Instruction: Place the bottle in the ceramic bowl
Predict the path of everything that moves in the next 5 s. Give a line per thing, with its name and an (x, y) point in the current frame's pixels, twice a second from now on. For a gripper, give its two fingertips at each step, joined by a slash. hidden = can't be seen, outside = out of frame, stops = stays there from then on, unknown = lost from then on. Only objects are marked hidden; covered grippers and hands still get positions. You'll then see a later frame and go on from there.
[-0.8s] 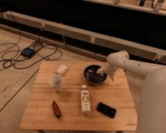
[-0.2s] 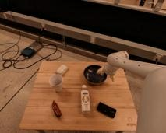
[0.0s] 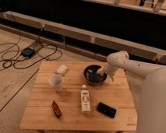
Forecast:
robot's right gripper: (110, 82)/(96, 75) (110, 82)/(96, 75) (110, 82)/(96, 75) (110, 82)/(96, 75) (110, 81)/(95, 76) (107, 86)/(90, 82) (100, 96)/(83, 94) (95, 99)/(77, 100) (92, 99)/(75, 102) (89, 99)/(77, 101) (83, 100)/(81, 100)

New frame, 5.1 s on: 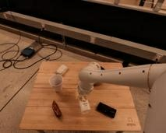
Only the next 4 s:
white plastic bottle: (83, 99) (86, 86) (88, 77) (91, 71) (95, 68) (96, 69) (96, 71) stops
robot's right gripper: (82, 99)/(81, 99) (83, 88)/(82, 88) (85, 77)/(85, 77) (88, 71)/(87, 71) (95, 67)/(89, 68) (101, 68)/(87, 69) (102, 70)/(87, 70) (104, 68)/(89, 68) (106, 68)/(90, 68)

